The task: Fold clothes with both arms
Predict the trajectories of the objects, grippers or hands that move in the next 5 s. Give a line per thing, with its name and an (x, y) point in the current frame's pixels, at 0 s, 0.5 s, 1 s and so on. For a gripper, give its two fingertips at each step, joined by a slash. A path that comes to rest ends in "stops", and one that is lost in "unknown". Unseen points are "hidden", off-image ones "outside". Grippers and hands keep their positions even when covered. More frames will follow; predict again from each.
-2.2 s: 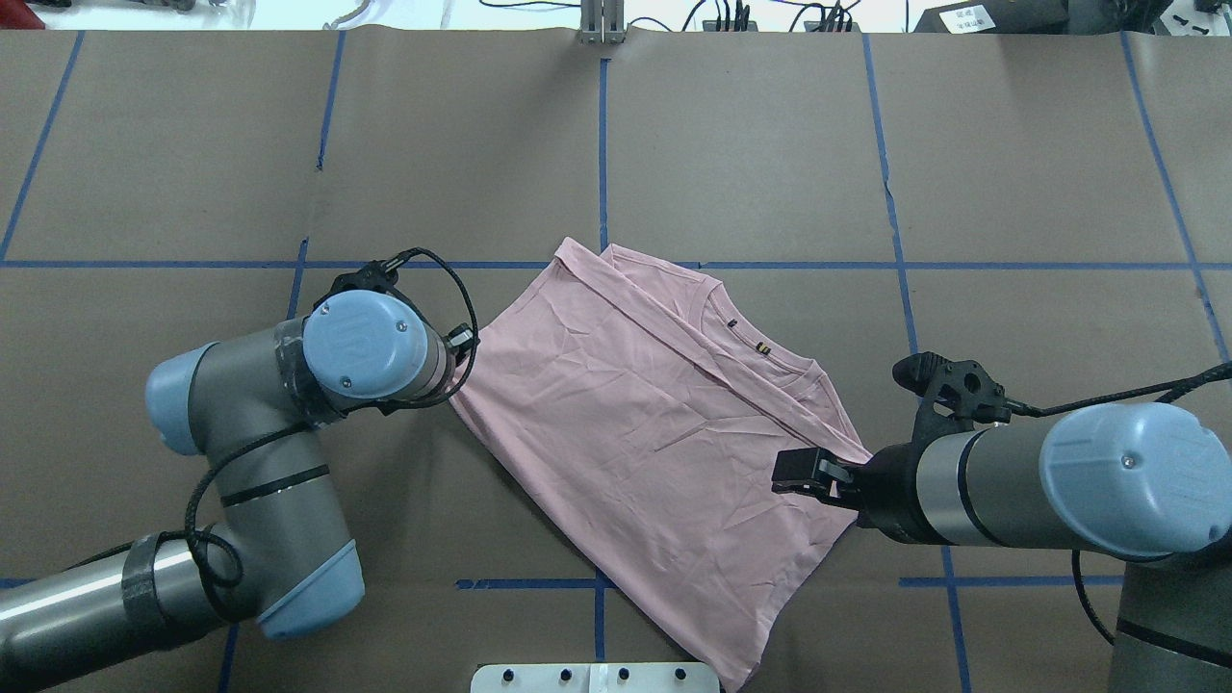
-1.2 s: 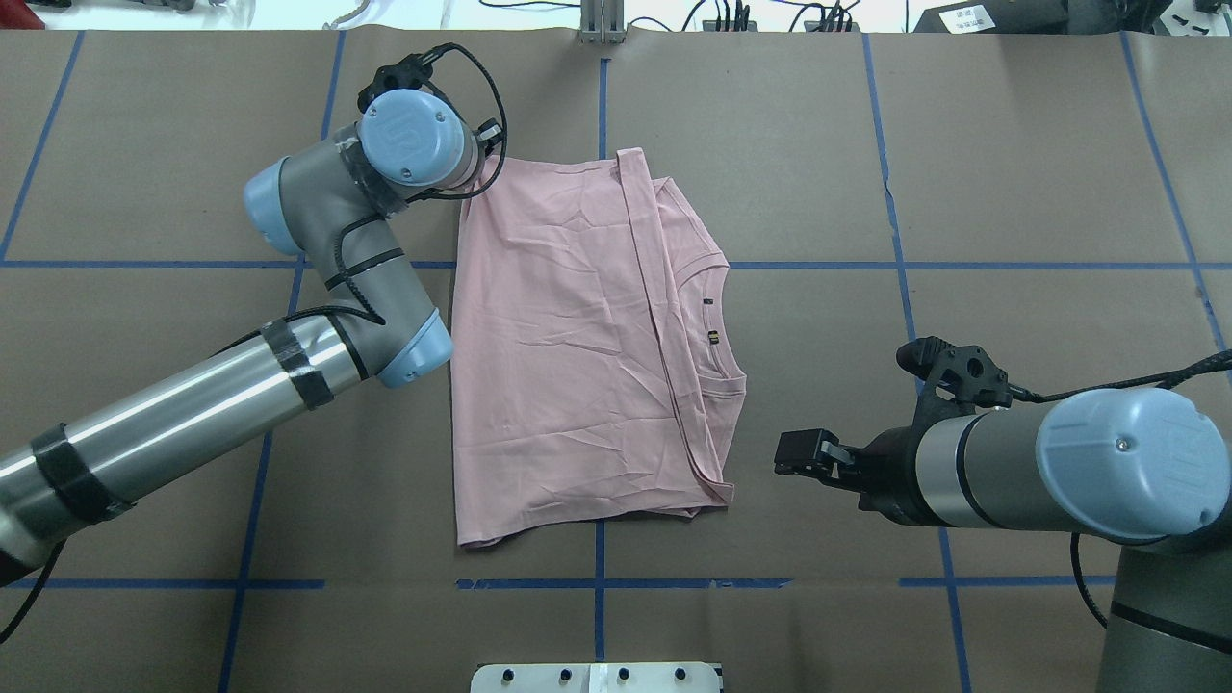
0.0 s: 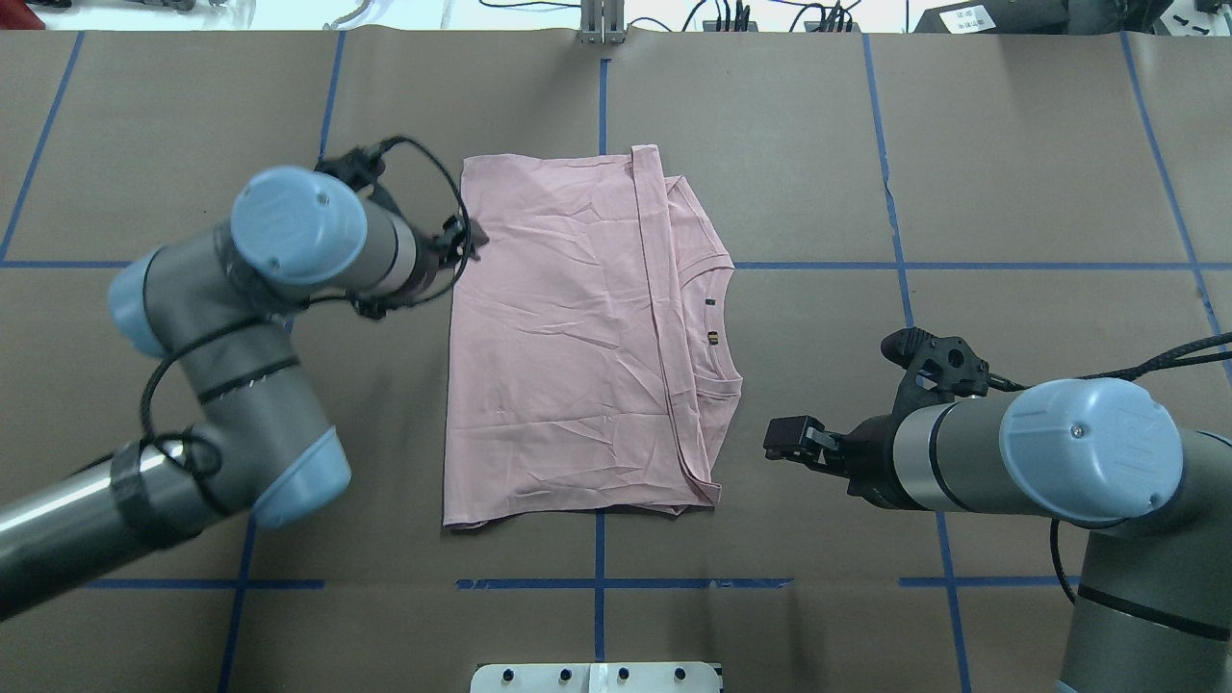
robot's left gripper: (415, 299)/(474, 258) (429, 473)/(480, 416) (433, 548)/(483, 487) (432, 553)/(478, 496) (447, 536)/(467, 511) (461, 523)/(462, 522) (464, 519)/(464, 519) (465, 513)/(465, 513) (461, 512)/(461, 511) stops
robot's right gripper: (773, 450)/(847, 482) (776, 445)/(850, 477) (776, 443)/(850, 475) (774, 440)/(848, 473) (774, 438)/(848, 471) (776, 436)/(850, 469) (768, 435)/(841, 467) (718, 424)/(788, 456) (690, 427)/(758, 456) (671, 436)/(738, 463) (672, 443)/(739, 470)

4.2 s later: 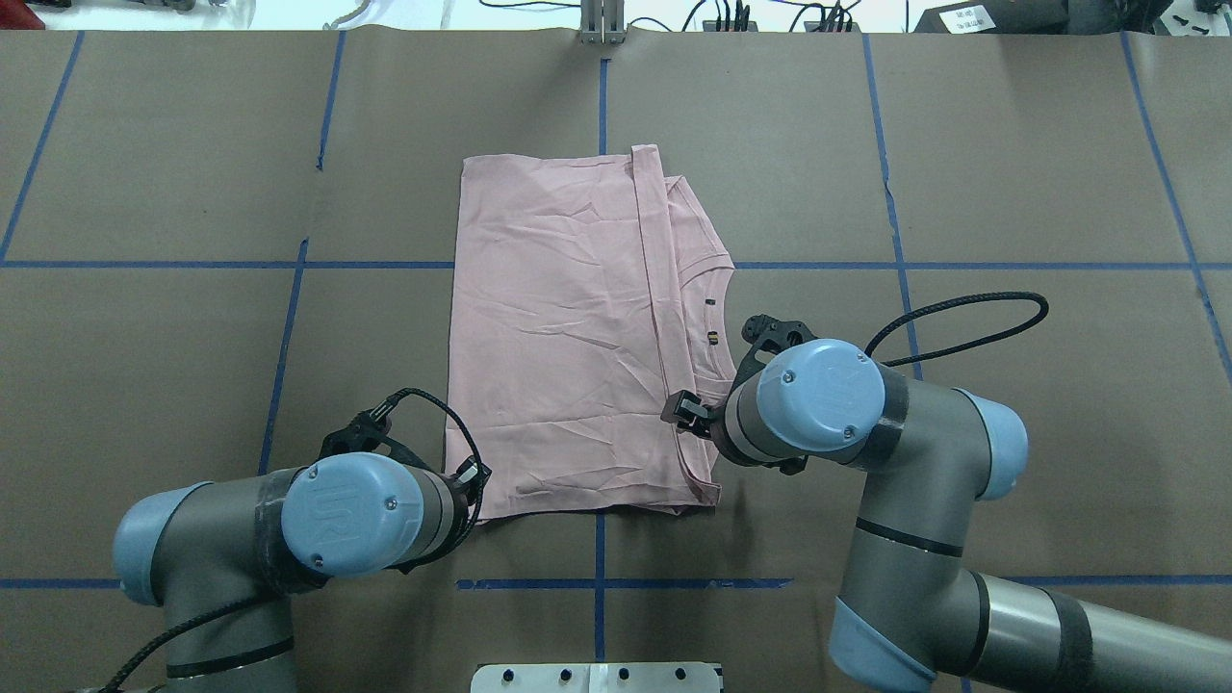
pink shirt: (583, 337) (583, 337) (583, 337) (583, 337) (583, 337) (583, 337) (579, 351) (571, 390) (567, 404) (565, 371) (560, 337)
robot's left gripper: (460, 512)/(461, 511) (455, 513)/(456, 512) (454, 513)/(455, 512) (455, 513)/(455, 513) (454, 514)/(455, 513) (454, 515)/(455, 514) (454, 524)/(455, 524) (459, 596)/(459, 596) (459, 585)/(459, 584) (430, 441)/(431, 441) (432, 413)/(433, 413)
robot's right gripper: (682, 427)/(750, 455) (671, 440)/(738, 467) (672, 443)/(739, 470) (676, 446)/(735, 470) (695, 456)/(709, 462) (700, 458)/(702, 459) (695, 460)/(697, 460) (715, 481)/(717, 481) (707, 500)/(709, 501) (684, 404)/(686, 404) (668, 341)/(670, 342)

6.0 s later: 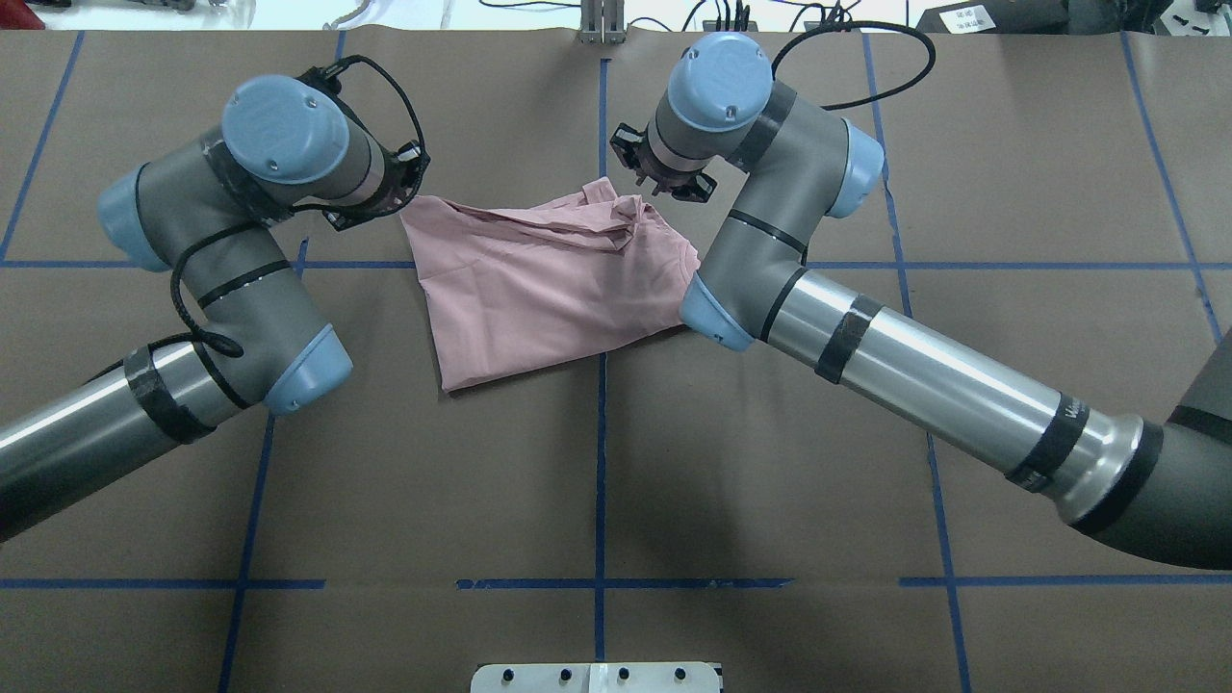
robot's left gripper: (388, 194)/(396, 188) (345, 188)/(403, 153) (280, 203)/(347, 169) (57, 190)/(140, 176) outside outside outside outside outside stops
robot's right gripper: (644, 175)/(656, 181) (634, 131)/(689, 160) (770, 106)/(837, 129) (1064, 152)/(1145, 150) outside outside outside outside outside stops

